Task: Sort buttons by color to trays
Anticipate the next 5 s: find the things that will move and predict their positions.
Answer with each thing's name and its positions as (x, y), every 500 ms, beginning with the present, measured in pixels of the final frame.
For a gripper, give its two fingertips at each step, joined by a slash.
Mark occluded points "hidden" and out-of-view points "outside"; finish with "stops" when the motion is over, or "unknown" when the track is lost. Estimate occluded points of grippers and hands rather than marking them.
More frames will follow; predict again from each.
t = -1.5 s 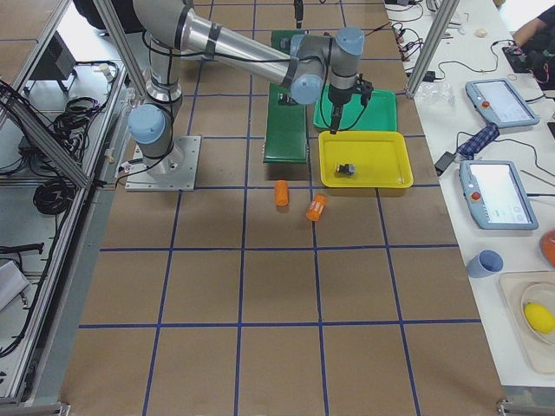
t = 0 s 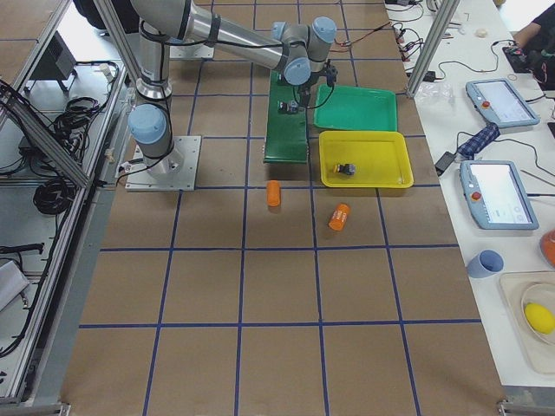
green push button: (289, 107) (300, 104) (310, 100) (321, 100) (330, 109) (336, 117) stops
green push button: (285, 79) (285, 82) (285, 85) (285, 87) (285, 91) (285, 94) (285, 96) (285, 100) (285, 104) (285, 107) (288, 109)
robot's right gripper: (298, 95)/(298, 111) (289, 104)/(289, 116) (293, 108)/(293, 115) (326, 95)/(327, 102) (338, 105)/(338, 112) (338, 106)/(339, 118) (330, 93)/(331, 109) (300, 91)/(299, 106) (293, 93)/(292, 109) (292, 96)/(292, 113) (289, 104)/(289, 116)

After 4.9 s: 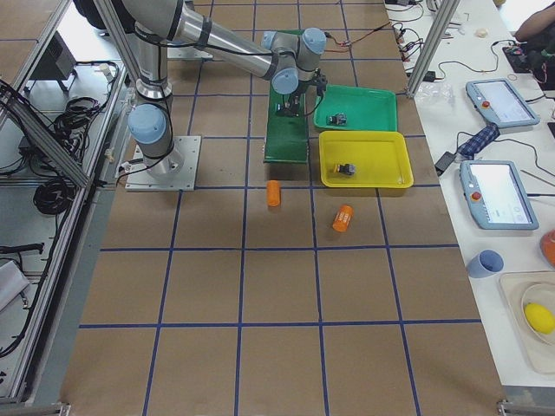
green push button: (285, 110) (302, 104) (319, 99) (329, 99) (332, 104) (335, 109) stops
yellow push button: hidden hidden (288, 83) (288, 85) (288, 88) (288, 90) (288, 94) (288, 97) (288, 100) stops
robot's right gripper: (290, 103)/(289, 117) (292, 107)/(291, 113) (320, 93)/(320, 99) (338, 97)/(338, 103) (341, 98)/(342, 107) (335, 88)/(336, 105) (308, 84)/(307, 101) (299, 87)/(299, 103) (294, 88)/(295, 104) (291, 90)/(292, 106) (288, 95)/(289, 109)

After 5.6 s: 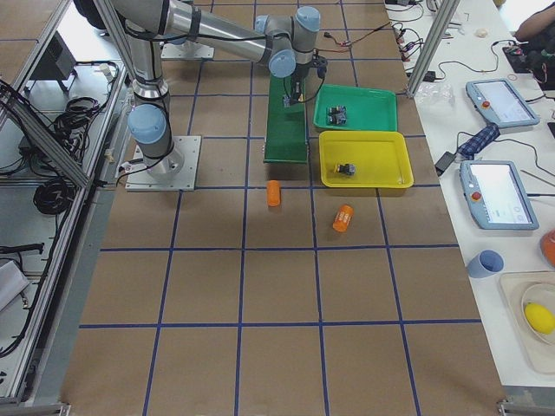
yellow push button: (292, 101) (308, 118) (324, 134) (340, 151) (341, 153) stops
robot's right gripper: (293, 98)/(293, 103) (322, 100)/(323, 106) (342, 130)/(342, 136) (344, 142)/(344, 148) (343, 130)/(343, 146) (314, 91)/(313, 108) (281, 70)/(281, 87) (278, 62)/(279, 79) (278, 66)/(277, 84) (274, 65)/(274, 82) (274, 64)/(274, 82)

